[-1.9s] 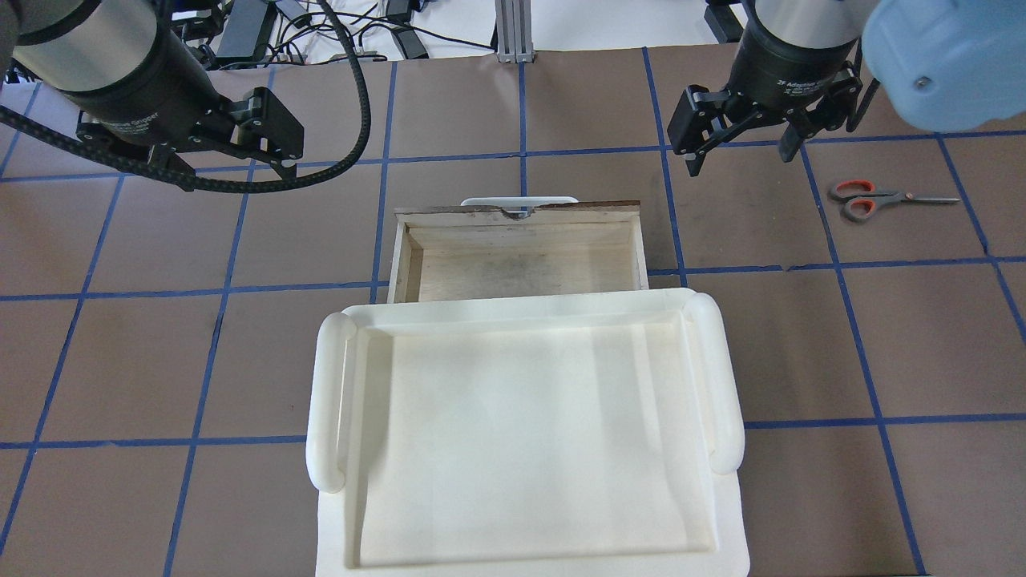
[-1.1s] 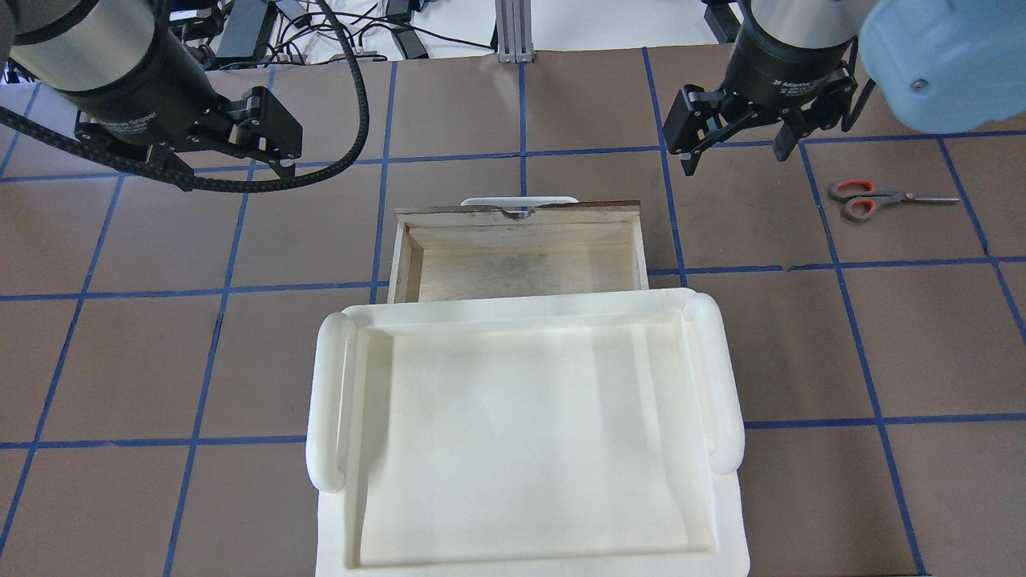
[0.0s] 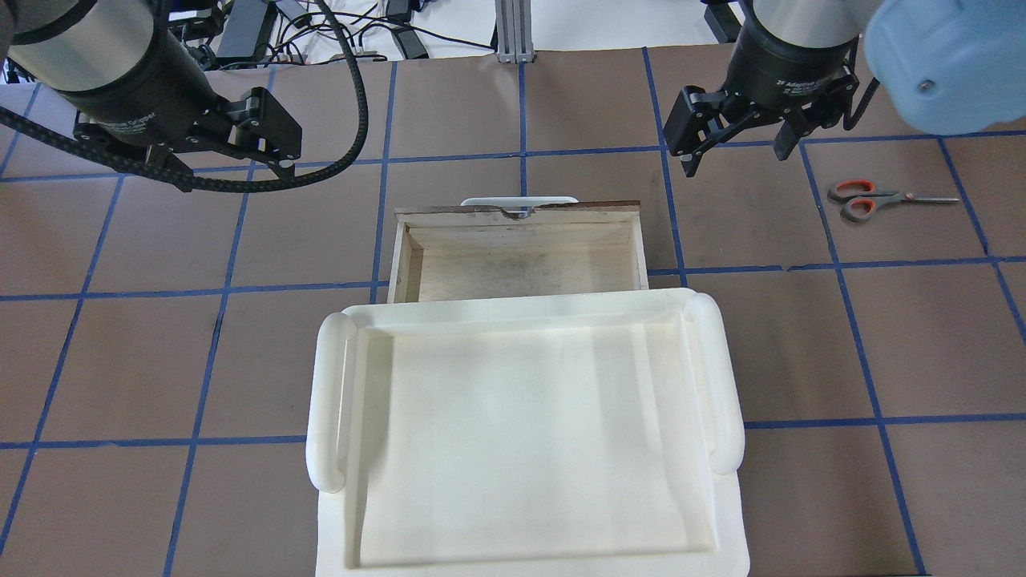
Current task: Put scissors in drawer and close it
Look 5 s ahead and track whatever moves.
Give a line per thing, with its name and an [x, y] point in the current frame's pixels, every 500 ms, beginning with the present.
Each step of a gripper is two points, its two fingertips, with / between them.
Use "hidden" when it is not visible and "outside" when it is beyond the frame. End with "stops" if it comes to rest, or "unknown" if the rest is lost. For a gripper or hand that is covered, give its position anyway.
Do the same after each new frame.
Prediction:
right gripper: [689, 175]/[782, 160] [692, 175]/[782, 154] [697, 175]/[784, 149] [734, 173]/[809, 133] [790, 168]/[840, 120] [849, 164]/[881, 117] [890, 167]/[912, 122] [902, 182]/[920, 141] [910, 197]/[923, 159] [905, 208]/[915, 173] [899, 211]/[906, 182]

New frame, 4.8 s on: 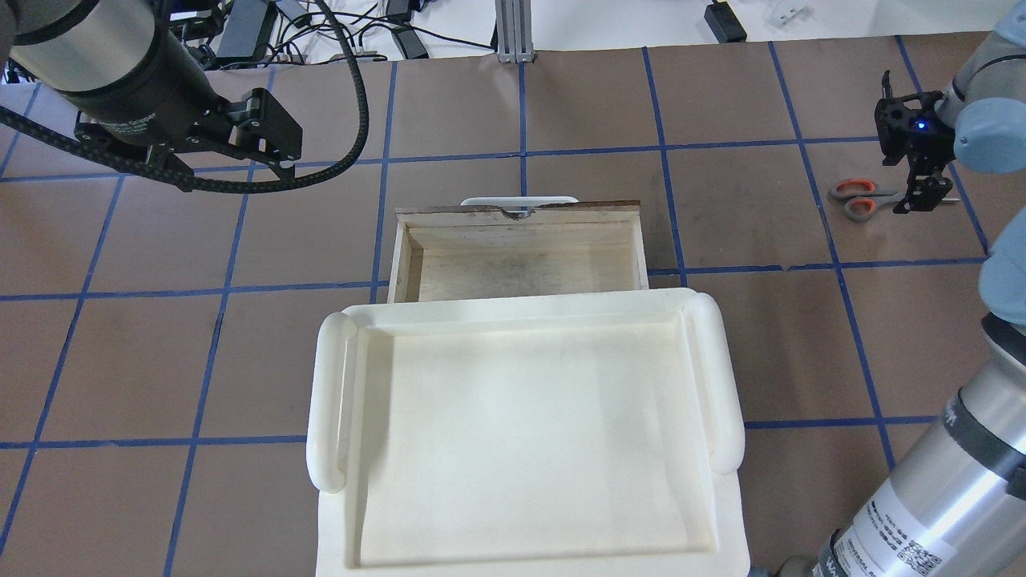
orange and grey scissors: [885, 199] [885, 199] [886, 198] [895, 193] [904, 186] [907, 167] [894, 149] [854, 138] [782, 143] [700, 164] [621, 186]
right gripper: [901, 212]/[909, 180] [896, 211]/[902, 186] [892, 209]/[897, 192] [901, 203]/[905, 188] [911, 194]/[914, 181] [917, 175]/[920, 162] [904, 157]/[907, 142] [864, 146]/[867, 132] [793, 151]/[795, 136] [712, 172]/[714, 157] [635, 194]/[635, 178]

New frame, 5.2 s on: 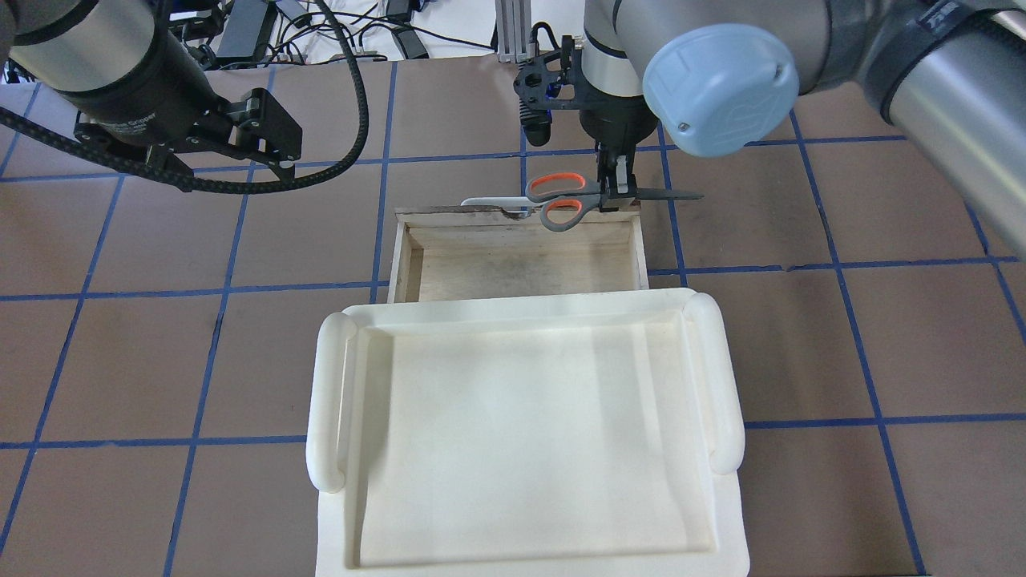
orange and grey scissors: [601, 199] [566, 221] [535, 238] [527, 248] [526, 259] [526, 265] [526, 272] stops
right gripper: [611, 207]/[611, 191] [576, 229]/[576, 213] [541, 248]/[541, 232] [530, 257]/[530, 241] [527, 267]/[527, 250] [524, 274]/[525, 252] [521, 281]/[523, 255] [517, 283]/[523, 252] [511, 250]/[534, 223] [530, 217]/[588, 182] [605, 190]/[684, 157]

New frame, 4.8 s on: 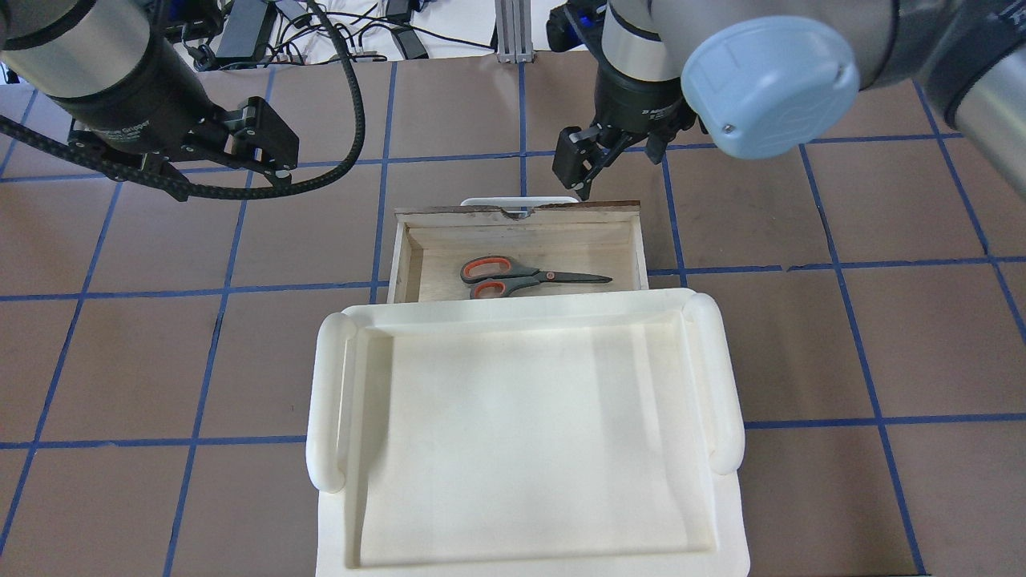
left gripper: [181, 200]/[285, 189] [182, 201]/[286, 190] [183, 202]/[287, 191] [189, 200]/[292, 191] [230, 188]/[326, 181] [310, 168]/[397, 162] [385, 157]/[464, 153] [426, 164]/[500, 161] [467, 171]/[536, 169] [485, 184]/[553, 182] [496, 197]/[563, 194]
right gripper: [579, 197]/[656, 162] [647, 179]/[728, 149] [701, 167]/[785, 143] [719, 169]/[808, 149] [724, 171]/[815, 153] stops

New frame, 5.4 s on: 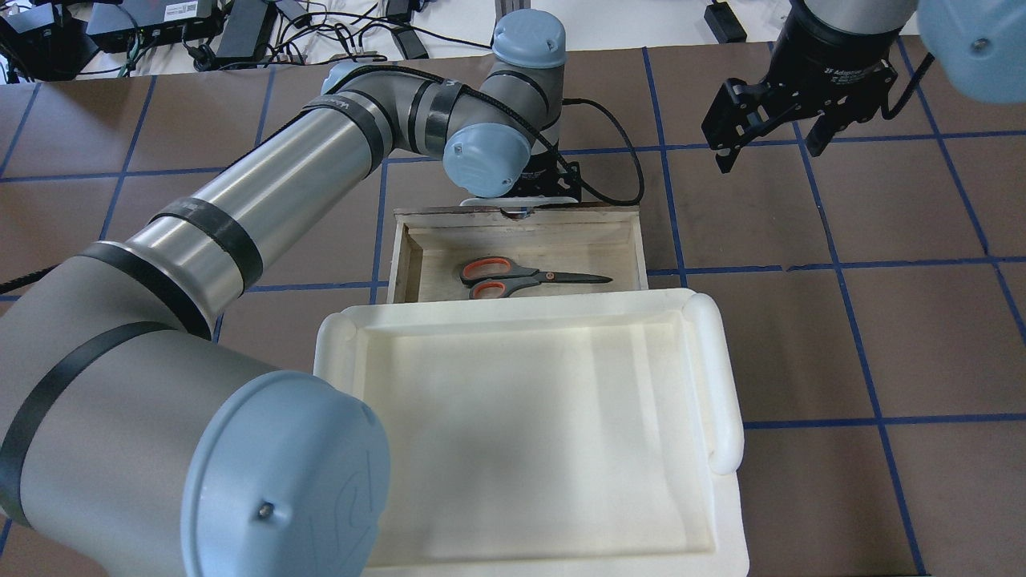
wooden drawer with white handle: [519, 261] [517, 267] [515, 273] [515, 285] [516, 302] [516, 327] [516, 346] hidden hidden hidden hidden
left gripper: [497, 199]/[566, 196] [494, 206]/[566, 202] [492, 214]/[566, 209] [489, 224]/[566, 219] [484, 241]/[560, 236] [479, 263]/[555, 259] [476, 286]/[551, 282] [476, 301]/[552, 297] [476, 295]/[552, 291] [454, 250]/[535, 247] [409, 204]/[500, 201]

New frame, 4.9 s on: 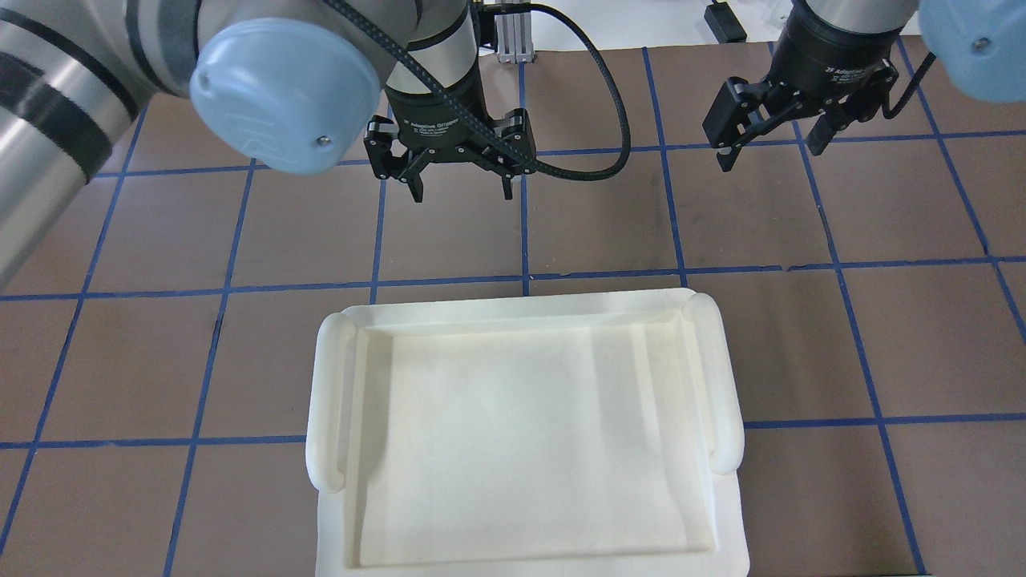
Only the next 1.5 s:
left gripper: [418, 202]/[508, 199] [336, 215]/[434, 211] [230, 202]/[329, 197] [195, 202]/[296, 196]
right gripper: [726, 170]/[816, 154] [748, 163]/[838, 151] [751, 160]/[846, 151] [760, 159]/[856, 149]

